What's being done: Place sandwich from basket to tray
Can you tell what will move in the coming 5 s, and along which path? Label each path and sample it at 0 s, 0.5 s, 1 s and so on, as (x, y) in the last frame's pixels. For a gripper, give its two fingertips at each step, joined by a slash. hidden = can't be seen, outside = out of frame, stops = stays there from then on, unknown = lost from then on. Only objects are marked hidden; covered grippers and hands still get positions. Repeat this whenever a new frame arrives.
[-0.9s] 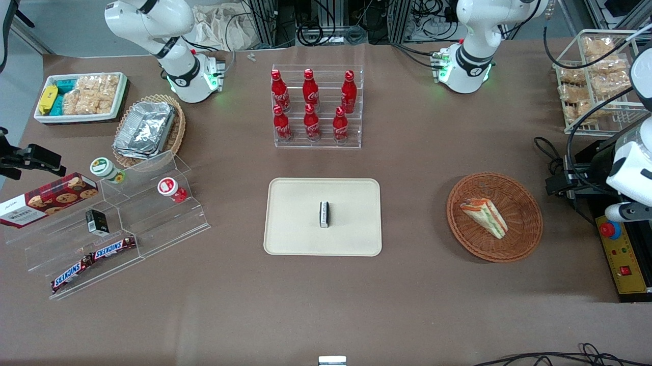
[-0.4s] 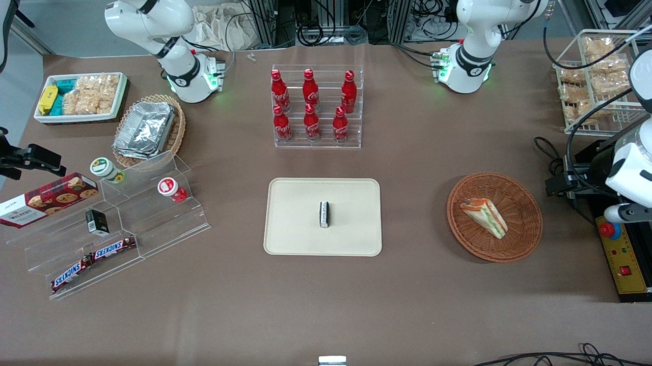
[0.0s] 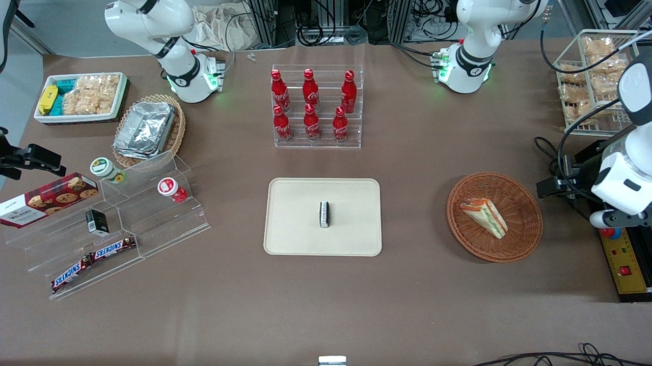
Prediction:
wrapped triangular sandwich: (486, 217) (486, 217) (486, 217) (486, 217) (486, 217) (486, 217) (486, 216) (497, 208) (530, 199) (498, 199) (435, 204)
gripper: (541, 201)/(580, 197) (523, 198)/(560, 195) (509, 206)/(543, 199) (493, 219)/(520, 205) (482, 220)/(505, 204) (481, 221)/(500, 206) (483, 219)/(494, 209) (497, 209)/(501, 205) (530, 199)/(535, 195) (496, 197)/(502, 196) (415, 201)/(421, 201)

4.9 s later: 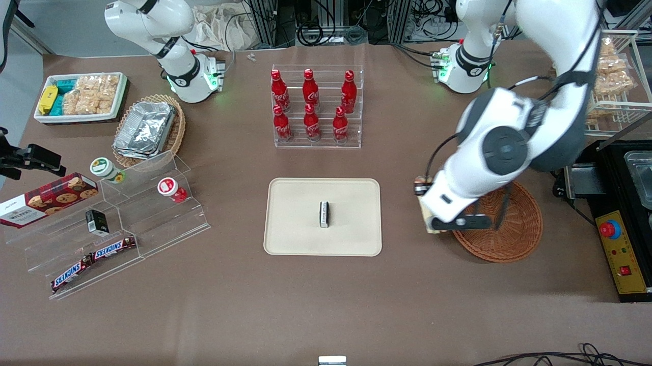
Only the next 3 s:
wrapped triangular sandwich: (435, 204) hidden hidden hidden (360, 213) stops
gripper: (428, 200)/(434, 200) (383, 205)/(387, 206) (363, 209)/(368, 210) (355, 207)/(373, 209) (374, 208)/(406, 208) (451, 194)/(488, 195) (526, 179)/(564, 178)

